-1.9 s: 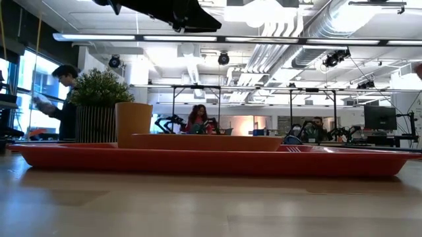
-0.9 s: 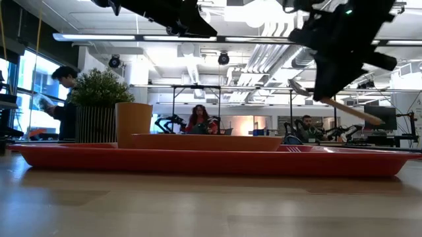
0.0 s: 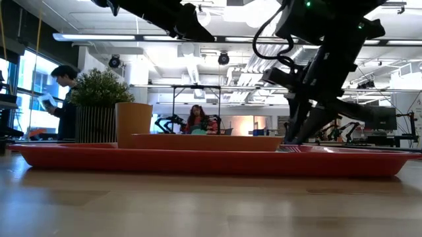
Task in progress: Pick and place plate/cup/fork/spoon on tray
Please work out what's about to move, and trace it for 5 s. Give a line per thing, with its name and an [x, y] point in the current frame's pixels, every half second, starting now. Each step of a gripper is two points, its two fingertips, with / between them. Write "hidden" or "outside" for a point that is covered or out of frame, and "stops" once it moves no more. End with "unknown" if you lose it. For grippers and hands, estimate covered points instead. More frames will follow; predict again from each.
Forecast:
robot's left gripper: [209, 40]/[213, 41] [213, 31]/[218, 28] [198, 24]/[200, 21] [150, 16]/[150, 16] [131, 20]/[131, 20] [127, 28]/[127, 28] [131, 52]/[131, 52] [131, 71]/[131, 71] [130, 54]/[130, 54] [119, 56]/[119, 56] [115, 66]/[115, 66]
robot's right gripper: [290, 140]/[296, 143] [280, 79]/[283, 81] [287, 63]/[286, 64] [258, 9]/[258, 9] [300, 6]/[300, 6] [330, 30]/[330, 30] [335, 57]/[335, 57] [342, 48]/[342, 48] [349, 45]/[349, 45] [333, 56]/[333, 56] [354, 35]/[354, 35]

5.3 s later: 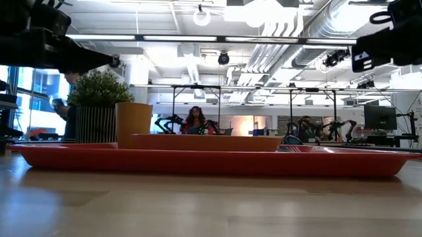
robot's right gripper: [359, 41]/[359, 41] [350, 48]/[350, 48] stops

